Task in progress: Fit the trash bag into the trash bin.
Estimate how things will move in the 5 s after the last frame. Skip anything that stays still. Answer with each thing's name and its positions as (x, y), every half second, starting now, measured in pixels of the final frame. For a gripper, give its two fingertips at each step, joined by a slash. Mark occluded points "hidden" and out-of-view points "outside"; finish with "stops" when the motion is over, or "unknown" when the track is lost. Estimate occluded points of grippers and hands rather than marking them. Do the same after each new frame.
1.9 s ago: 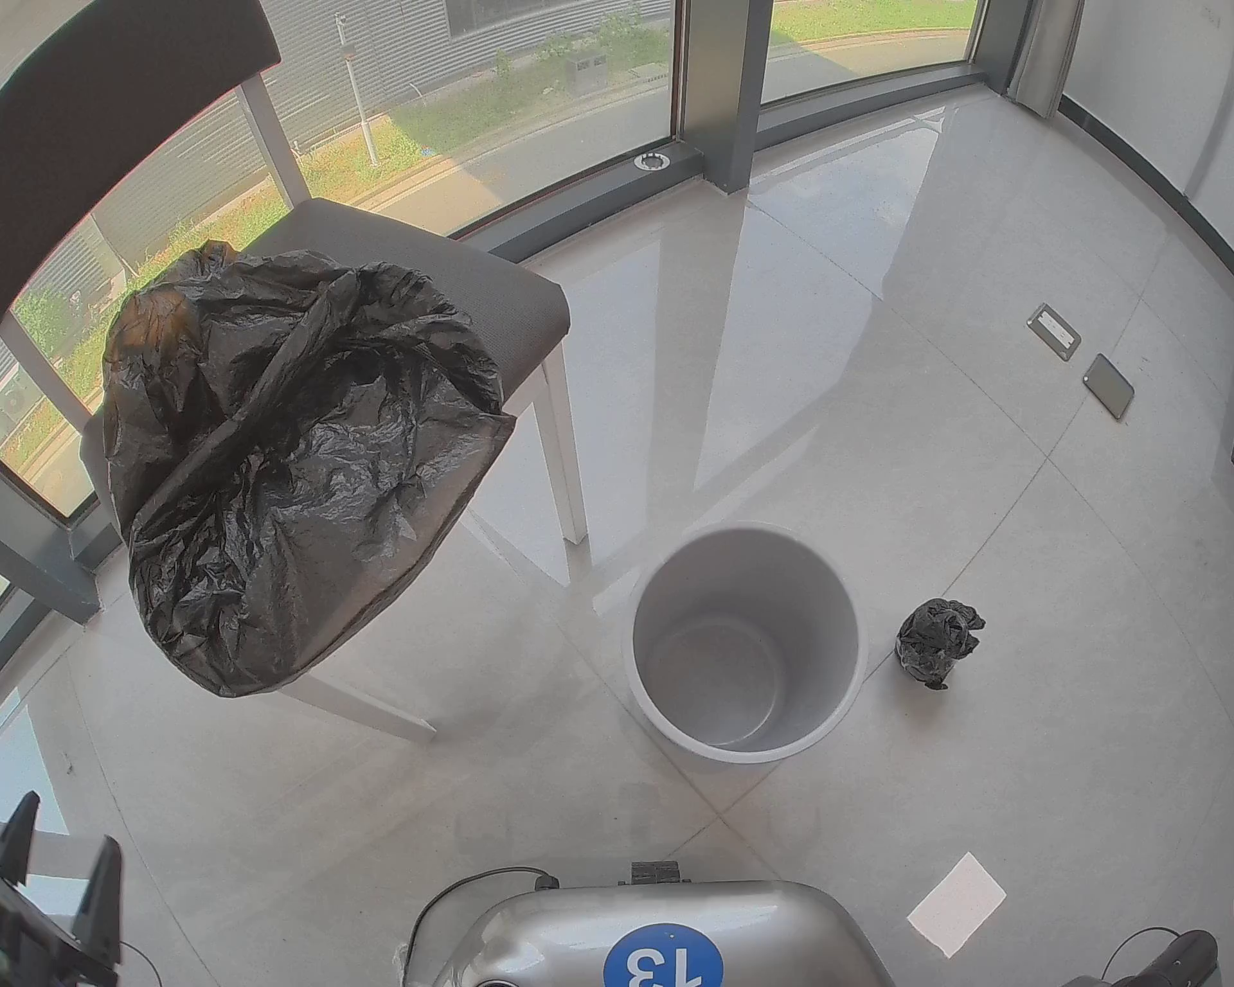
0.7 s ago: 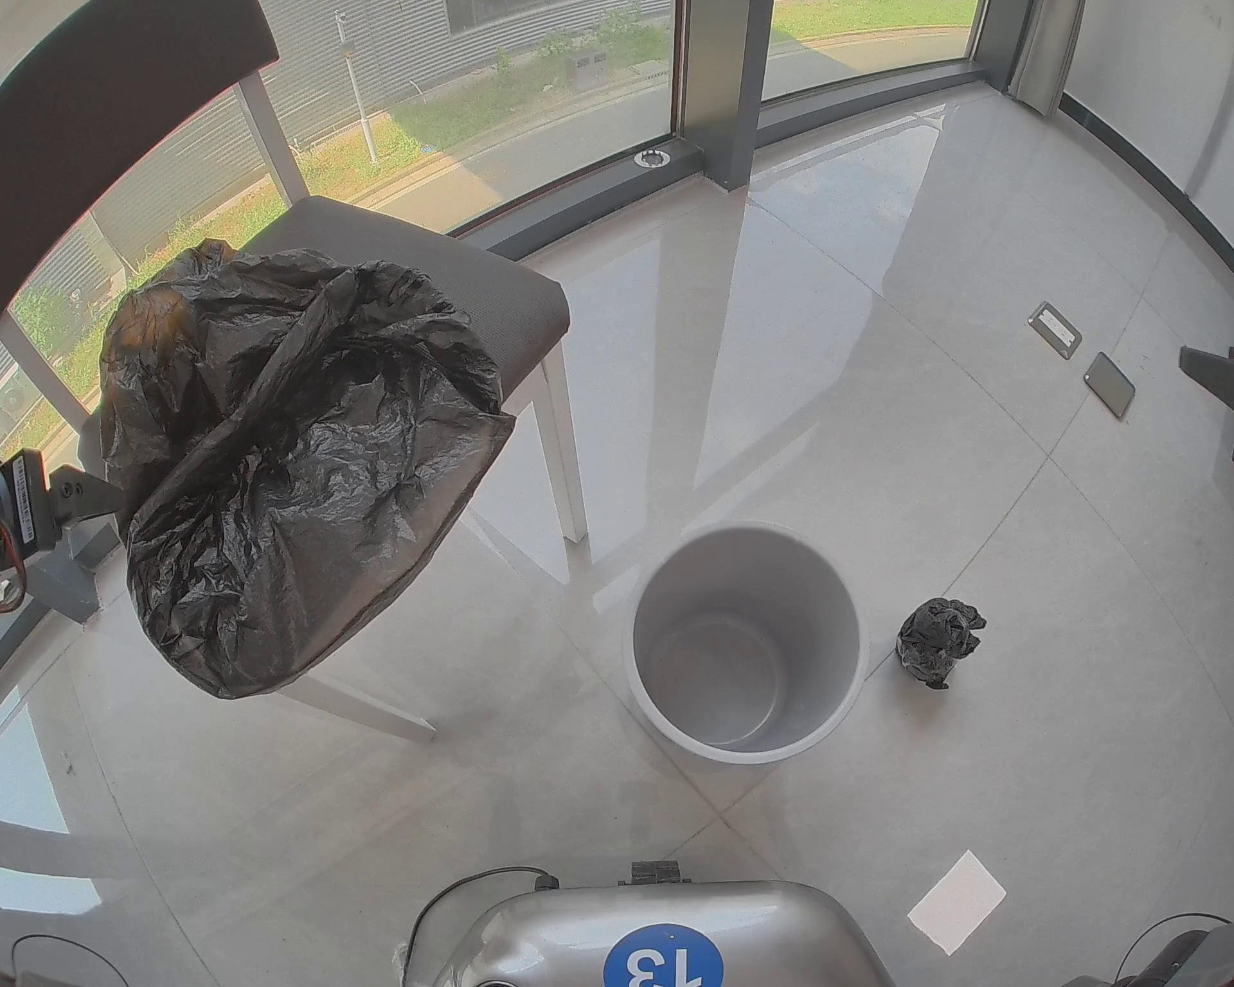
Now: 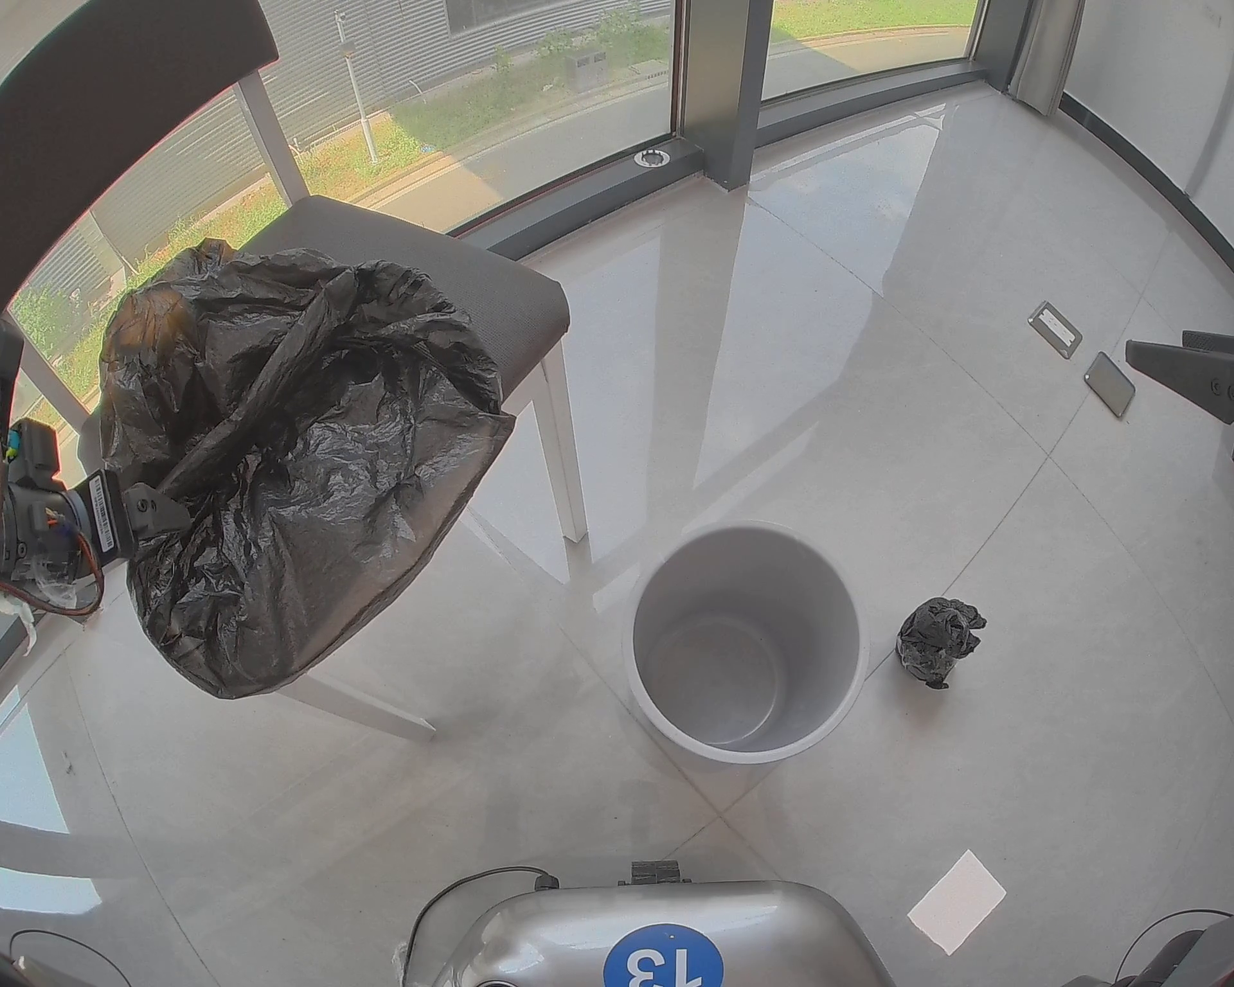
large black trash bag: (295, 455) (295, 455) (295, 455) (305, 445) (343, 403) (390, 314) (473, 247) (531, 269) (549, 297) (541, 251) (527, 187)
robot's left gripper: (103, 574)/(187, 527) (129, 581)/(213, 536) (156, 575)/(209, 542) (171, 519)/(176, 515) (199, 433)/(205, 430) (258, 186)/(264, 180) (382, 78)/(390, 69) (483, 87)/(493, 78) (513, 120)/(523, 111) (514, 181)/(525, 172) outside
robot's right gripper: (1132, 345)/(1186, 338) (1133, 326)/(1187, 319) (1133, 313)/(1187, 302) (1133, 372)/(1187, 349) (1095, 392)/(1152, 362) (1022, 438)/(1088, 402) (889, 538)/(972, 471) (775, 511)/(873, 444) (722, 555)/(823, 483) (686, 564)/(788, 494) (646, 604)/(753, 525)

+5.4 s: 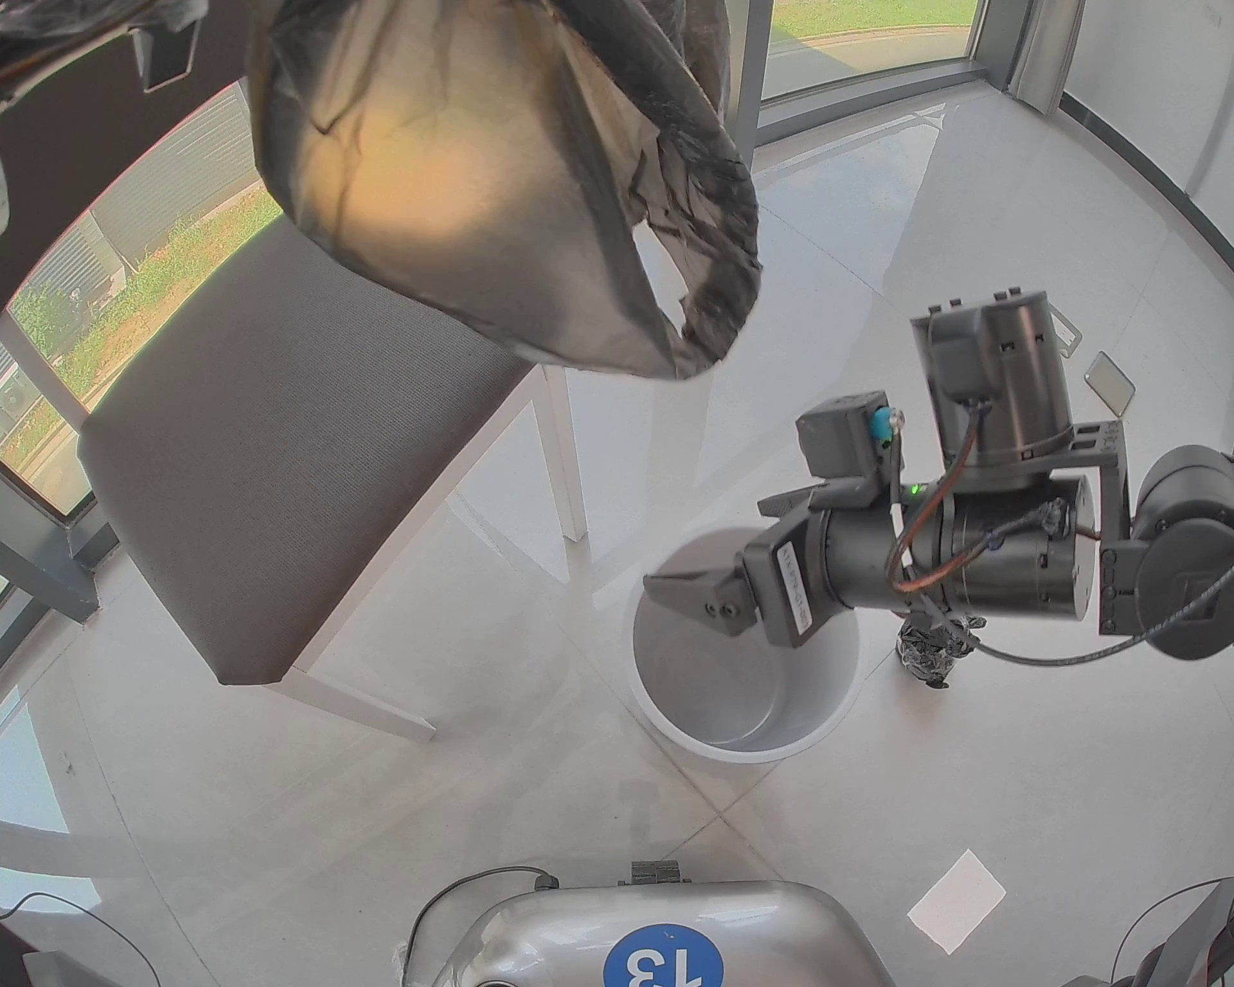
large black trash bag: (517, 135) (480, 170) (467, 182) (452, 203) (433, 177) (452, 162) (469, 149) (521, 220) (652, 424) (784, 628) (823, 687)
robot's left gripper: outside outside outside outside outside outside outside outside outside (595, 491)/(607, 490) (654, 585)/(664, 586)
robot's right gripper: (651, 576)/(762, 506) (715, 422)/(824, 385) (725, 315)/(838, 299) (723, 317)/(839, 298) (729, 378)/(845, 340) (676, 353)/(798, 320) (627, 340)/(750, 311) (674, 340)/(679, 338) (749, 464)/(754, 462) (996, 756)/(999, 751) (986, 811)/(989, 806)

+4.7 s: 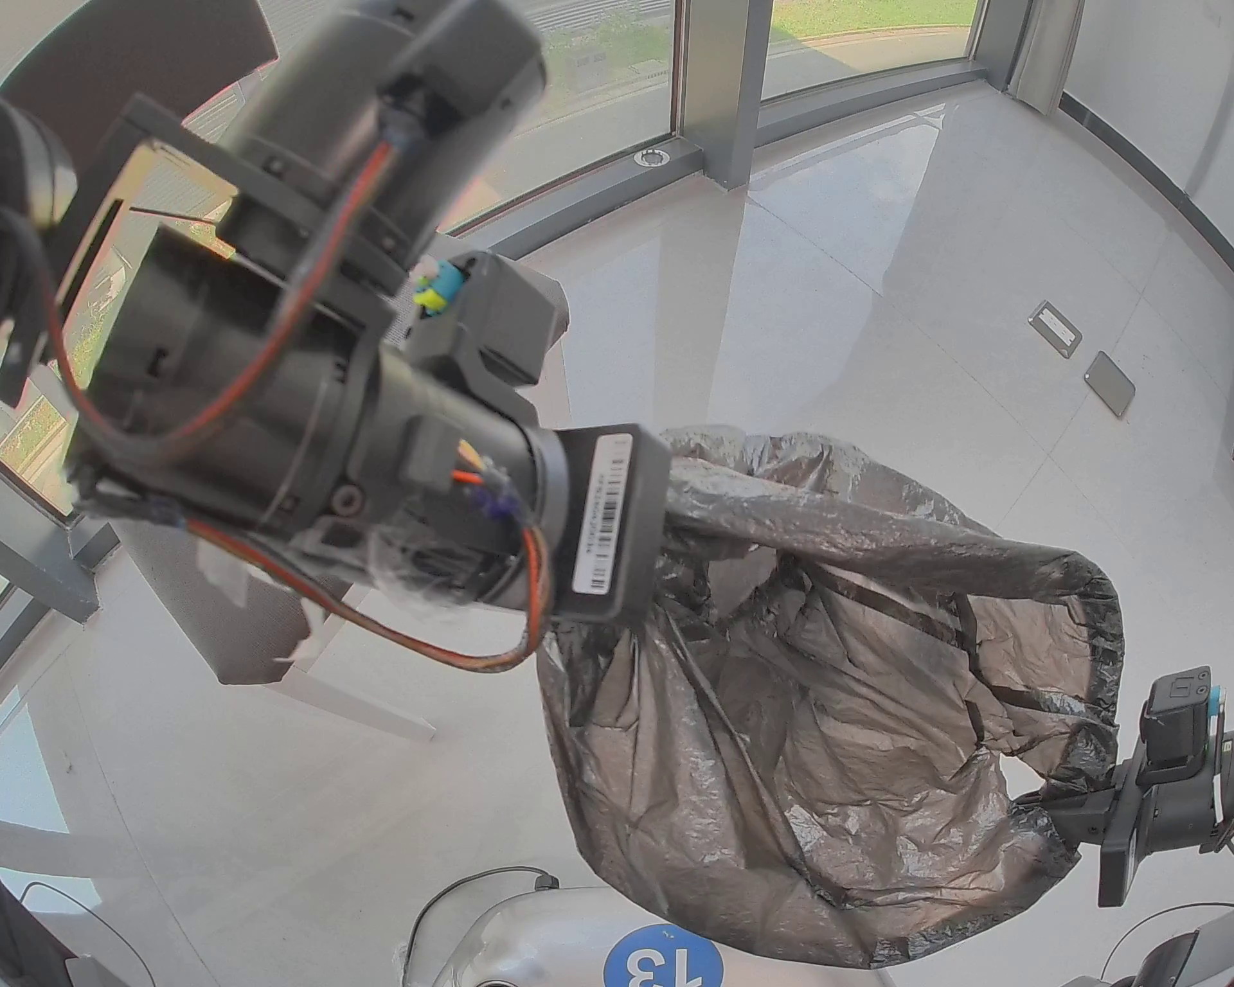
large black trash bag: (823, 698) (823, 681) (777, 707) (758, 684) (759, 662) (764, 648) (767, 636) (775, 636) (738, 653) stops
robot's left gripper: (637, 583)/(648, 584) (671, 563)/(680, 564) (658, 617)/(665, 618) (649, 603)/(656, 603) (625, 650)/(631, 649) (637, 659)/(643, 657) (634, 608)/(640, 606) (631, 612)/(637, 611) (630, 609)/(636, 607) (589, 613)/(597, 610) (541, 684)/(646, 652)
robot's right gripper: (1013, 810)/(1016, 805) (962, 793)/(965, 789) (903, 769)/(907, 765) (874, 739)/(878, 736) (881, 652)/(884, 651) (874, 622)/(877, 620) (892, 636)/(895, 633) (911, 649)/(915, 644) (890, 657)/(950, 597) (898, 665)/(958, 595) (912, 681)/(971, 605)

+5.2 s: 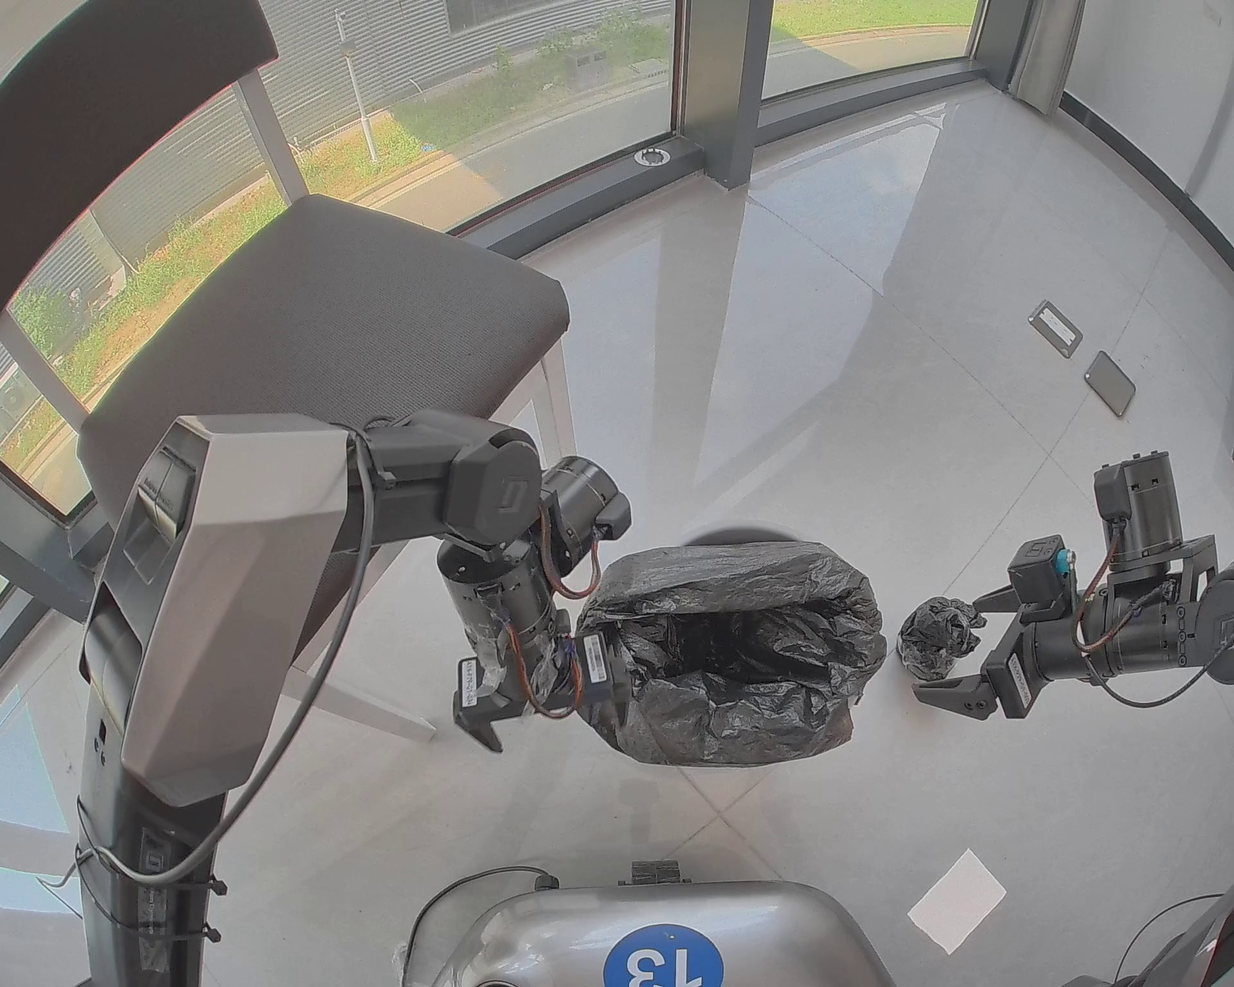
robot's left gripper: (507, 745)/(623, 724) (405, 815)/(568, 822) (182, 662)/(324, 647) (117, 557)/(183, 493) (126, 572)/(199, 519) (133, 564)/(218, 520) (134, 540)/(217, 487) (126, 519)/(208, 458) (120, 519)/(201, 456) (121, 512)/(201, 448) (116, 512)/(195, 447)
robot's right gripper: (918, 687)/(976, 609) (936, 710)/(993, 626) (944, 749)/(1000, 659) (947, 758)/(1003, 669) (920, 637)/(976, 551) (813, 588)/(861, 497) (795, 610)/(840, 525) (783, 614)/(827, 531) (790, 591)/(803, 567) (806, 559)/(811, 551) (817, 561)/(821, 553)

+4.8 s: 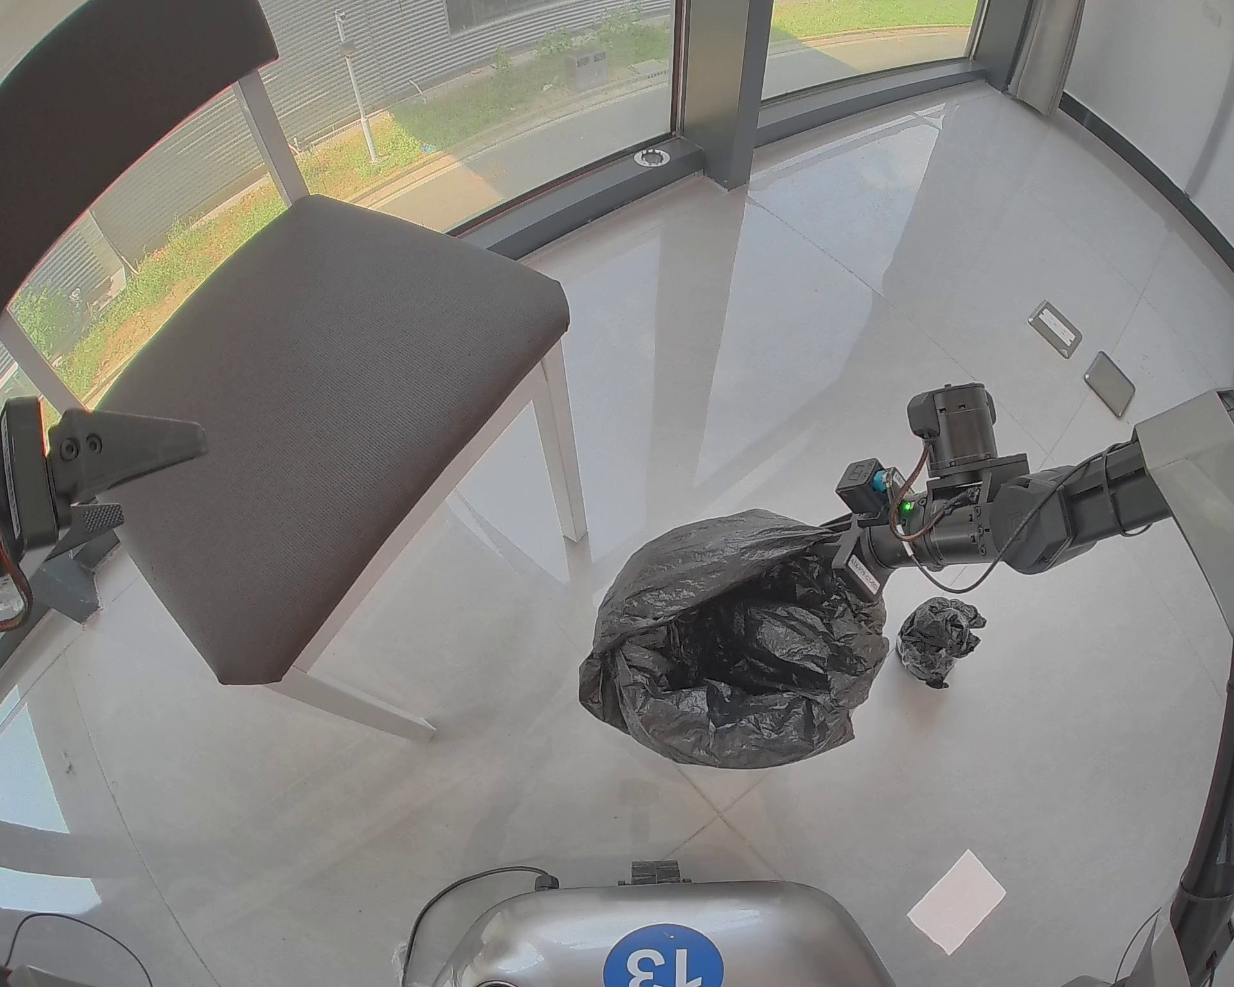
large black trash bag: (737, 640) (761, 715) stops
robot's left gripper: (118, 513)/(197, 448) (113, 506)/(190, 438) (119, 500)/(196, 430) (123, 487)/(201, 413) (122, 479)/(199, 403) (122, 473)/(198, 395) (121, 473)/(196, 395) (115, 477)/(189, 399) (115, 469)/(188, 389) stops
robot's right gripper: (813, 545)/(817, 538) (838, 625)/(843, 617) (835, 681)/(878, 605) (803, 672)/(846, 586) (794, 682)/(836, 594) (811, 649)/(815, 641) (811, 569)/(813, 566) (810, 597)/(812, 594) (787, 650)/(832, 566) (772, 660)/(815, 577) (795, 612)/(797, 609)

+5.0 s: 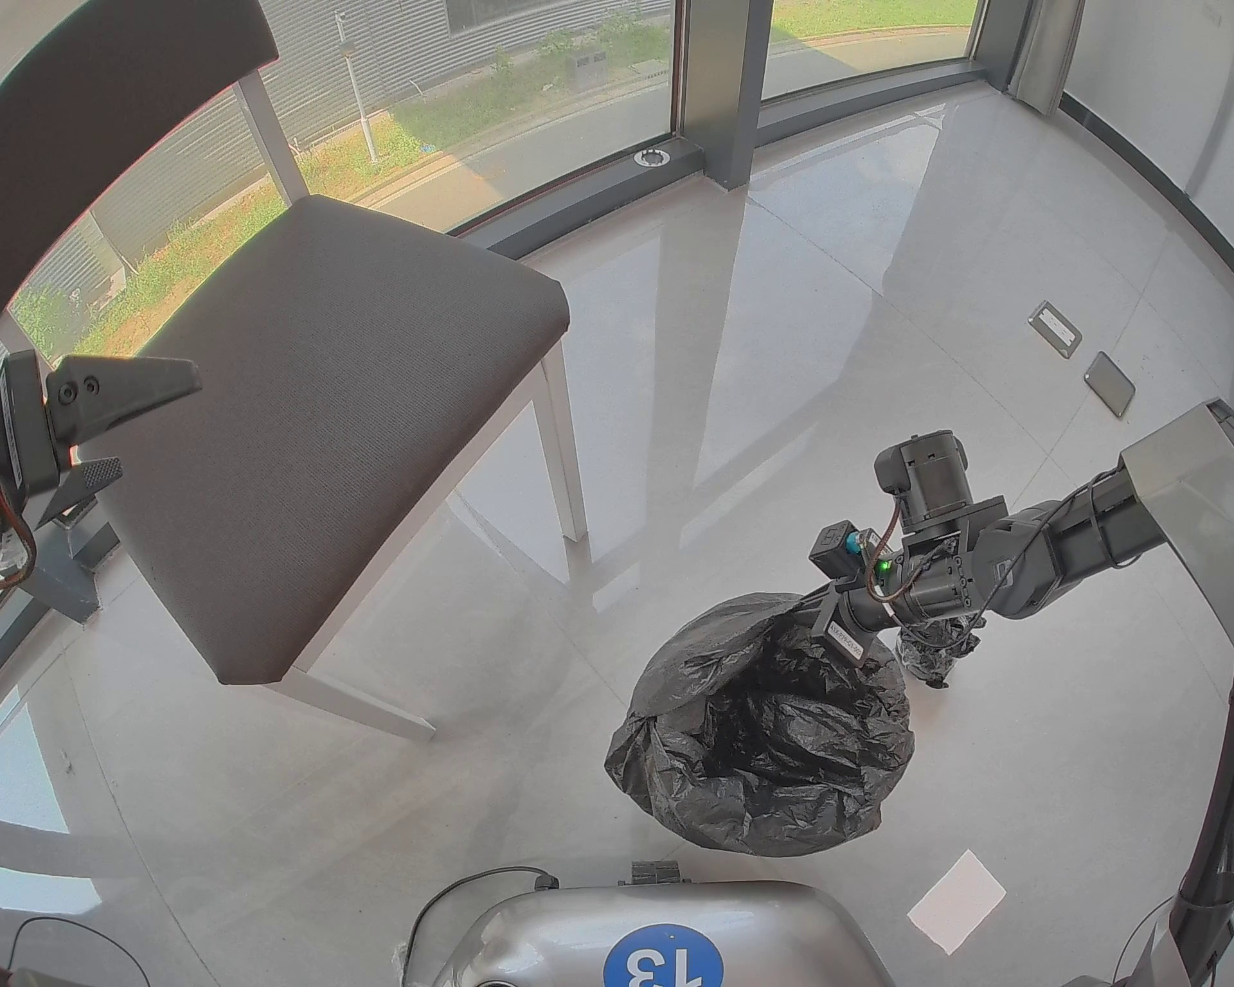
small bundled black bag: (937, 642) (937, 642) (937, 642) (937, 642) (937, 642) (937, 642) (937, 642) (940, 636) (943, 629) (960, 582) (933, 536)
robot's left gripper: (116, 465)/(192, 384) (116, 471)/(191, 392) (112, 476)/(186, 397) (113, 471)/(186, 391) (116, 464)/(193, 391) (131, 431)/(214, 366) (142, 418)/(228, 359) (141, 428)/(227, 371) (143, 428)/(230, 370) (140, 445)/(226, 391) (150, 455)/(239, 404)
robot's right gripper: (795, 612)/(797, 609) (794, 569)/(796, 565) (811, 540)/(813, 537) (843, 568)/(857, 547) (925, 607)/(973, 550) (935, 634)/(982, 584) (918, 633)/(964, 586) (914, 648)/(960, 602) (939, 623)/(944, 619) (968, 570)/(971, 567) (946, 526)/(949, 522)

